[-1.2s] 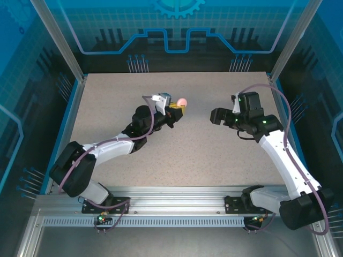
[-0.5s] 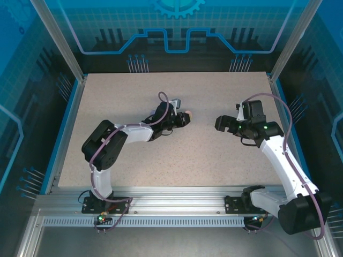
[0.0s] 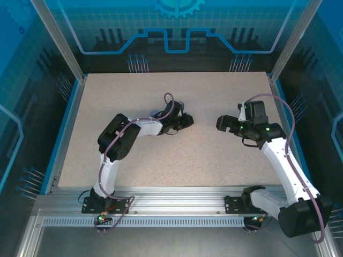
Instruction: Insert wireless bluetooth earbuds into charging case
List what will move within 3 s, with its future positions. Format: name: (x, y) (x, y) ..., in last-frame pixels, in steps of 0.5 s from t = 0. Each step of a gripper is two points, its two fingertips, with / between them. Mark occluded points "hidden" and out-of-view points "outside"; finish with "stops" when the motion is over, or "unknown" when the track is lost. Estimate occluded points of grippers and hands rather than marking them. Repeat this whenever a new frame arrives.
robot's left gripper: (190, 121)/(193, 120) (187, 123)/(194, 121) (166, 113)/(182, 110) (147, 95)/(166, 98) (105, 110)/(125, 110) (112, 125)/(130, 127) (118, 121)/(135, 124)
robot's right gripper: (222, 122)/(239, 129) (222, 122)/(239, 129) (224, 118)/(242, 125) (236, 109)/(256, 117) (239, 115)/(260, 121) (234, 120)/(253, 123) (225, 123)/(244, 123)

